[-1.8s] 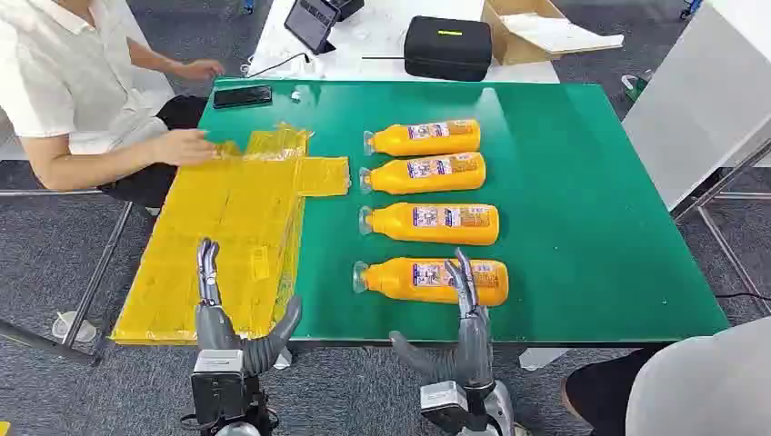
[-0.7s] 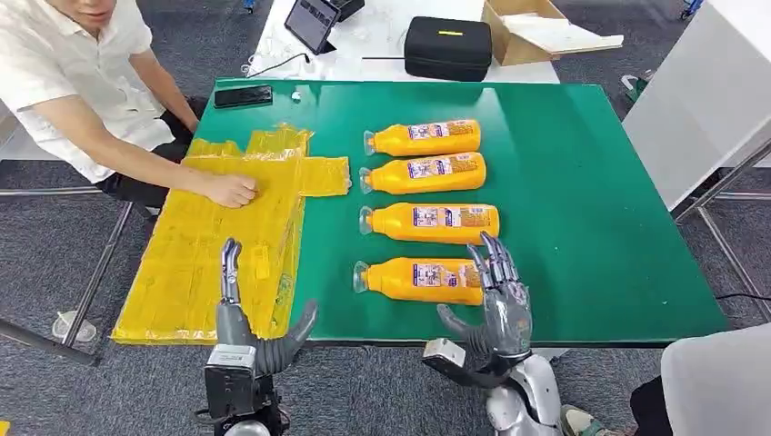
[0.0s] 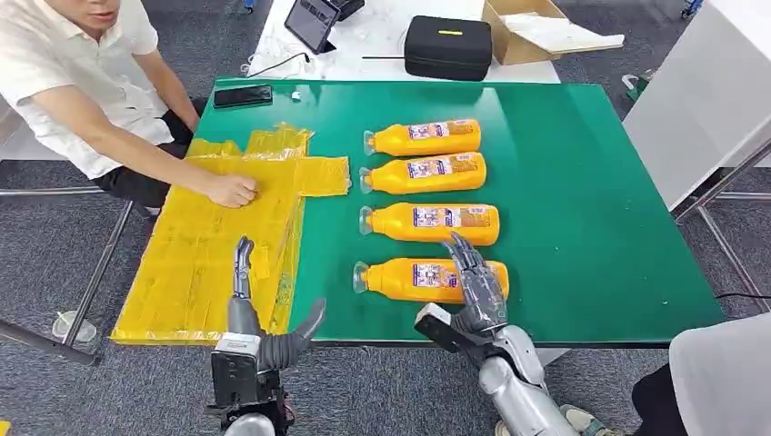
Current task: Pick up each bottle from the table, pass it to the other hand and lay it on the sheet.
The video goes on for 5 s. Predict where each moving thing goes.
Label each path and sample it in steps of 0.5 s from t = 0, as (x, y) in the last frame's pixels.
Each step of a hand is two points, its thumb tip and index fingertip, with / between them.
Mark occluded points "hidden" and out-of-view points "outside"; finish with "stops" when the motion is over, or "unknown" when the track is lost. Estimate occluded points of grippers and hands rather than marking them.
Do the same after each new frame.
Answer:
orange detergent bottle: (434, 279) (434, 279) (436, 277) (436, 276) (425, 279) (413, 281) (391, 276) (353, 260) (307, 272) (298, 275) (293, 272)
left robot hand: (322, 299)/(251, 240) (324, 302)/(257, 246) (322, 307)/(255, 252) (322, 312)/(257, 257) (328, 320)/(272, 261) (334, 327)/(287, 264) (340, 329)/(298, 263) (347, 323)/(302, 254) (345, 306)/(298, 241) (336, 288)/(295, 222) (330, 285)/(287, 230)
right robot hand: (435, 311)/(445, 242) (435, 317)/(440, 248) (450, 313)/(454, 252) (459, 311)/(463, 256) (450, 316)/(454, 262) (440, 321)/(444, 267) (418, 319)/(423, 263) (380, 306)/(384, 246) (349, 320)/(339, 252) (330, 323)/(325, 258) (323, 332)/(329, 251)

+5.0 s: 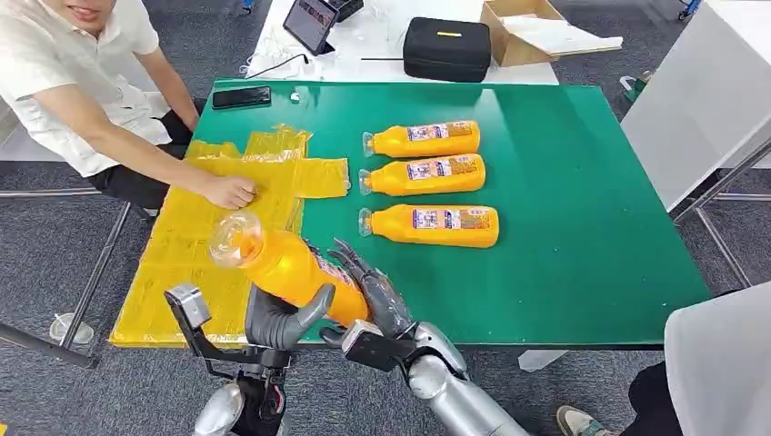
orange detergent bottle: (293, 272) (261, 269) (255, 272) (259, 274) (276, 272) (276, 271) (276, 271) (276, 270) (276, 269) (267, 223) (263, 160)
orange detergent bottle: (431, 224) (431, 224) (431, 224) (431, 224) (431, 224) (431, 224) (431, 225) (434, 237) (438, 253) (440, 260) (440, 261)
left robot hand: (330, 285)/(287, 230) (301, 277)/(254, 235) (279, 282)/(257, 240) (268, 287)/(273, 243) (291, 277)/(301, 237) (296, 280)/(300, 237) (304, 298)/(308, 241) (325, 309)/(312, 239) (349, 318)/(315, 234) (362, 322)/(319, 234) (367, 324)/(325, 236)
right robot hand: (323, 332)/(329, 251) (349, 331)/(368, 253) (413, 307)/(440, 231) (468, 281)/(498, 209) (447, 278)/(470, 205) (418, 276)/(462, 207) (412, 281)/(459, 214) (431, 287)/(468, 223) (454, 293)/(480, 231) (464, 291)/(478, 231) (465, 287)/(471, 226)
human hand (white-shirted person's right) on the left: (253, 184)/(255, 194) (253, 184)/(255, 194) (245, 167)/(248, 176) (235, 149)/(237, 158) (236, 143)/(236, 154) (339, 169)/(344, 181) (381, 205)/(385, 220) (354, 222)/(353, 244) (314, 235)/(307, 264) (282, 202)/(272, 229) (273, 151)/(263, 171)

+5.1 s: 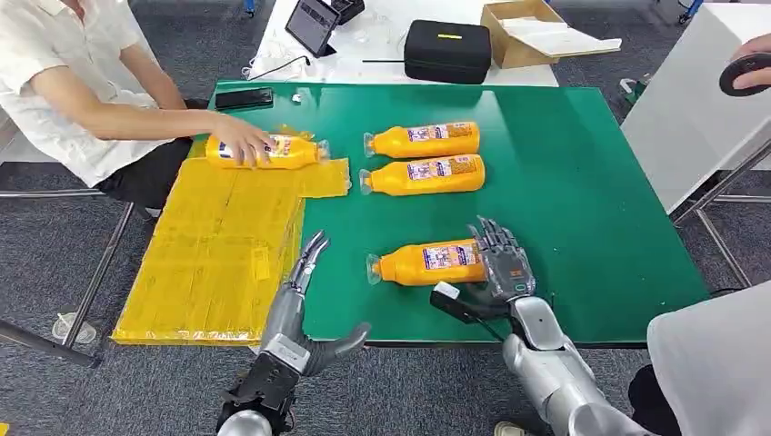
orange detergent bottle: (265, 151) (273, 142) (273, 136) stops
orange detergent bottle: (440, 261) (442, 249) (447, 252) (428, 271) (392, 268) (356, 264) (324, 263) (305, 272) (282, 273) (259, 273) (240, 273)
black round controller: (747, 75) (720, 90) (761, 67) hidden hidden hidden hidden hidden hidden hidden hidden
left robot hand: (367, 325)/(326, 236) (371, 320)/(330, 230) (375, 319)/(333, 228) (351, 313)/(299, 238) (353, 310)/(300, 239) (355, 306)/(302, 240) (354, 300)/(301, 237) (340, 281)/(289, 219) (319, 274)/(271, 221) (297, 270)/(251, 228) (274, 273)/(240, 233)
right robot hand: (465, 287)/(471, 226) (473, 276)/(481, 229) (478, 279)/(487, 232) (455, 311)/(460, 258) (423, 306)/(427, 250) (391, 302)/(394, 243) (361, 301)/(363, 239) (340, 310)/(342, 248) (342, 315)/(351, 250) (350, 319)/(369, 250) (371, 322)/(392, 254)
human hand (white-shirted person's right) on the left: (276, 143)/(267, 163) (272, 182)/(278, 200) (261, 189)/(273, 206) (259, 188)/(271, 206) (259, 187)/(271, 206) (258, 187)/(270, 205) (258, 187)/(270, 205) stops
operator's right hand: (735, 83)/(731, 58) (707, 98)/(705, 73) (764, 65)/(740, 58) outside outside outside outside outside outside outside outside

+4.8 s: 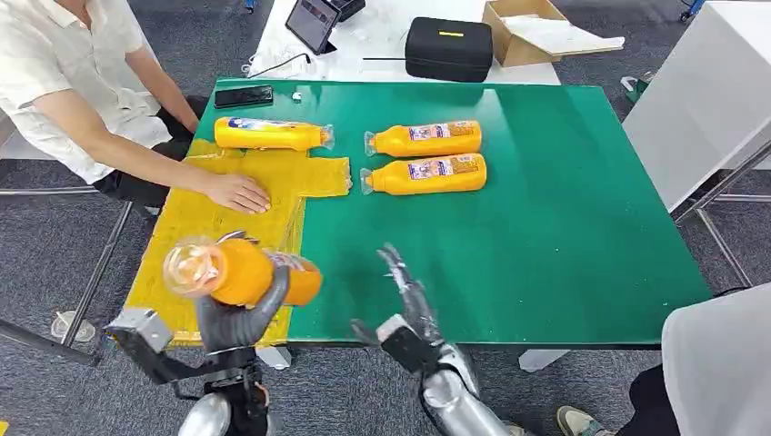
orange detergent bottle: (245, 273) (233, 273) (236, 273) (259, 271) (267, 269) (267, 269) (267, 270) (267, 270) (267, 270) (262, 245) (253, 204)
orange detergent bottle: (425, 175) (425, 175) (425, 175) (425, 175) (425, 175) (425, 175) (425, 175) (431, 204) (439, 240) (442, 250) (441, 244)
black round controller: hidden hidden hidden hidden hidden hidden (767, 33) (749, 47) (725, 66) (727, 65) (745, 52)
white controller: hidden hidden (719, 227) (709, 242) hidden hidden hidden hidden hidden hidden hidden
left robot hand: (283, 267)/(240, 232) (261, 281)/(240, 235) (256, 289)/(257, 240) (280, 281)/(288, 237) (299, 281)/(298, 229) (317, 291)/(297, 222) (334, 300)/(295, 216) (348, 306)/(304, 220) (361, 311)/(315, 226) (369, 312)/(323, 227) (373, 311)/(328, 224)
right robot hand: (354, 322)/(379, 251) (397, 322)/(410, 260) (416, 320)/(422, 264) (407, 314)/(409, 259) (406, 311)/(411, 255) (409, 312)/(419, 252) (412, 313)/(427, 249) (431, 304)/(444, 239) (454, 293)/(462, 228) (466, 286)/(472, 226) (471, 281)/(477, 229)
human hand (white-shirted person's right) on the left: (258, 187)/(270, 205) (256, 180)/(261, 193) (255, 176)/(256, 187) (256, 177)/(257, 187) (284, 174)/(285, 186) (331, 170)/(330, 184) (377, 166)/(375, 181) (353, 195)/(346, 220) (312, 233)/(298, 269) (275, 242)/(265, 278) (242, 231)/(243, 260)
operator's left hand with red bracelet: outside outside (711, 173)/(674, 181) (699, 188)/(667, 200) outside outside outside outside outside outside outside
operator's right hand: outside outside outside outside outside outside outside outside (706, 89)/(687, 67) (721, 75)/(698, 61) (747, 51)/(716, 50)

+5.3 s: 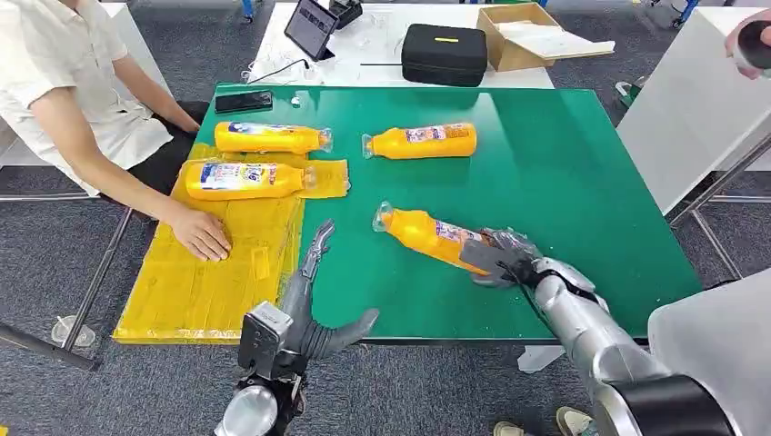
orange detergent bottle: (441, 240) (417, 254) (358, 273) (334, 273) (314, 264) (250, 255) (202, 255) (247, 279) (266, 269) stops
white controller: hidden hidden hidden hidden hidden hidden (757, 238) (692, 238) (696, 255) hidden hidden
left robot hand: (376, 311)/(331, 223) (349, 299)/(304, 234) (348, 296)/(301, 231) (357, 291)/(306, 222) (346, 279)/(299, 215) (292, 264)/(231, 225) (247, 254)/(165, 241) (267, 295)/(273, 246) (287, 276)/(290, 232) (300, 275)/(282, 218) (314, 274)/(273, 203)
right robot hand: (473, 278)/(479, 231) (431, 303)/(446, 254) (378, 324)/(391, 266) (358, 325)/(369, 265) (357, 318)/(374, 259) (390, 304)/(419, 245) (434, 291)/(469, 229) (467, 273)/(499, 211) (445, 277)/(466, 208) (439, 279)/(463, 209) (434, 280)/(461, 209)
human hand (white-shirted person's right) on the left: (222, 225)/(230, 249) (220, 224)/(229, 249) (220, 223)/(229, 248) (220, 223)/(229, 247) (220, 221)/(227, 243) (218, 212)/(220, 230) (212, 204)/(211, 218) (178, 199)/(186, 211) (186, 196)/(195, 207) (271, 165)/(276, 178) (357, 133)/(357, 148)
operator's left hand with red bracelet: outside outside outside outside outside outside (759, 165)/(723, 184) (687, 187)/(649, 193) (687, 200)/(657, 210) outside outside

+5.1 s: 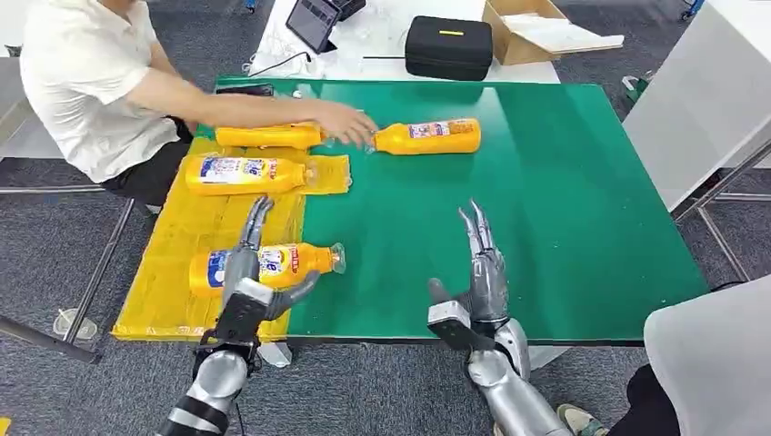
orange detergent bottle: (266, 267) (266, 267) (266, 267) (255, 244) (245, 217) (243, 208) stops
orange detergent bottle: (424, 139) (436, 223) (445, 247) (447, 247) (448, 245) (448, 237) (440, 231) (394, 244) (336, 262) (322, 258) (309, 254)
black round controller: hidden (767, 23) (745, 28) (728, 51) (742, 44) hidden hidden hidden hidden hidden hidden
left robot hand: (317, 273)/(271, 200) (335, 275)/(275, 202) (345, 281)/(283, 203) (353, 281)/(291, 201) (359, 280)/(298, 198) (355, 288)/(302, 211) (347, 304)/(303, 232) (342, 312)/(300, 242) (345, 303)/(298, 236) (345, 294)/(300, 222) (345, 284)/(302, 207)
right robot hand: (432, 281)/(460, 210) (461, 282)/(473, 219) (475, 278)/(479, 218) (476, 272)/(484, 217) (480, 271)/(490, 224) (470, 277)/(486, 232) (448, 283)/(473, 235) (408, 297)/(429, 240) (363, 313)/(374, 249) (353, 310)/(365, 246) (344, 308)/(356, 243)
human hand (white-shirted person's right) on the left: (375, 126)/(373, 142) (398, 212)/(385, 232) (399, 239)/(390, 258) (310, 231)/(300, 255) (250, 161)/(244, 181) (214, 131)/(220, 133) (193, 139)/(204, 128) stops
operator's right hand: outside outside (734, 46)/(712, 19) (717, 65)/(702, 40) (740, 47)/(717, 36) outside outside outside outside outside outside

